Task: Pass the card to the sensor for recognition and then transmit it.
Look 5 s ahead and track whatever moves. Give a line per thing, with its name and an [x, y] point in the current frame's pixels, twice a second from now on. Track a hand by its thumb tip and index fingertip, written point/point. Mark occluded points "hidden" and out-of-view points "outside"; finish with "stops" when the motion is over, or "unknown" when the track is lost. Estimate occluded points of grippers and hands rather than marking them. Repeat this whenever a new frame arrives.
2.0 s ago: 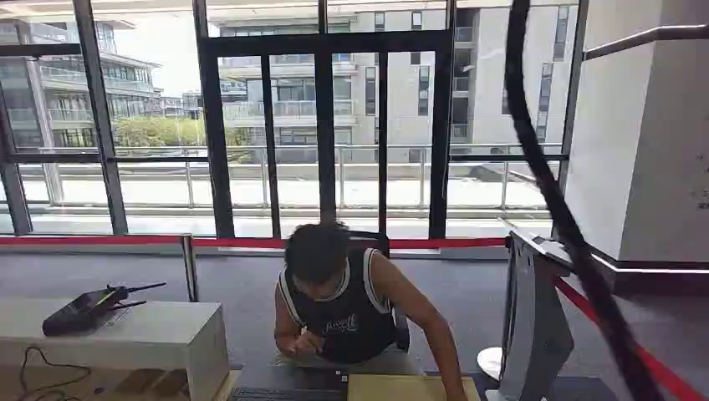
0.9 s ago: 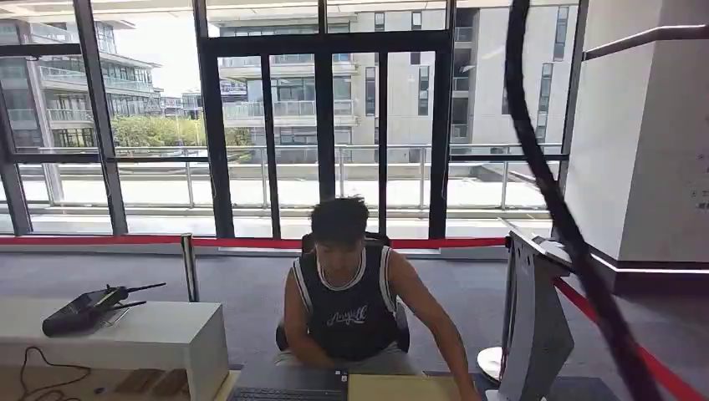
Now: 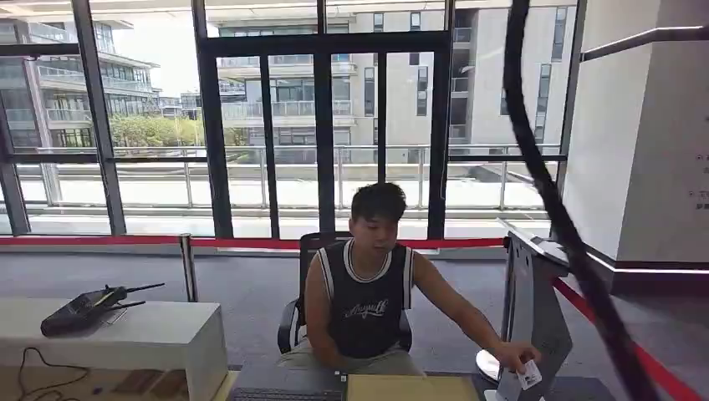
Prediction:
small white card: [527, 373] [527, 308] [514, 312] [486, 349] [459, 387] hidden hidden hidden hidden hidden hidden
human hand on the right: [522, 370]/[537, 361] [523, 309]/[535, 301] [507, 301]/[520, 308] [480, 337]/[492, 343] [453, 373]/[464, 378] outside outside outside outside outside outside
black robot hand: outside outside outside outside [474, 379]/[479, 330] [473, 386]/[480, 340] [472, 392]/[482, 351] [484, 399]/[491, 367] outside outside outside

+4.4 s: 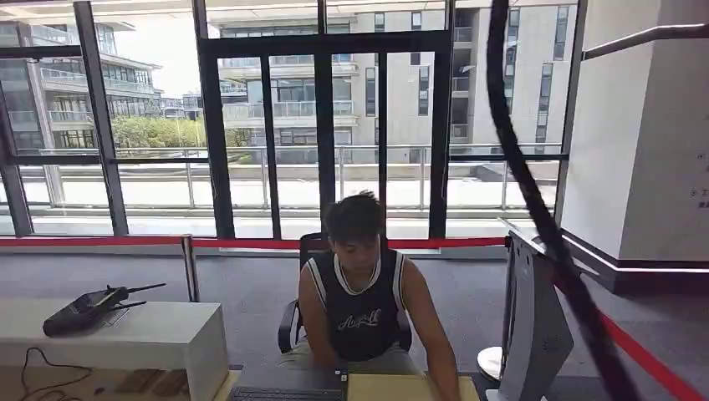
human hand on the right: outside outside outside outside [428, 353]/[442, 373] [428, 378]/[445, 375] [428, 395]/[447, 381] [428, 396]/[446, 389] [428, 397]/[444, 398] stops
black robot hand: outside outside outside outside [486, 398]/[497, 370] [435, 397]/[467, 356] outside outside outside outside outside

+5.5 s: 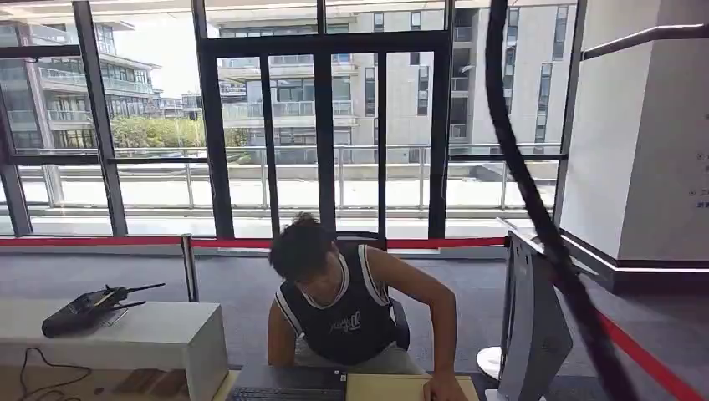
human hand on the right: [425, 398]/[442, 399] [425, 398]/[442, 399] [425, 398]/[442, 399] [425, 398]/[442, 399] [425, 398]/[442, 399] [425, 398]/[442, 399] [425, 398]/[442, 399] [425, 398]/[442, 399] [413, 386]/[434, 383] [410, 378]/[429, 369] [420, 379]/[432, 367]

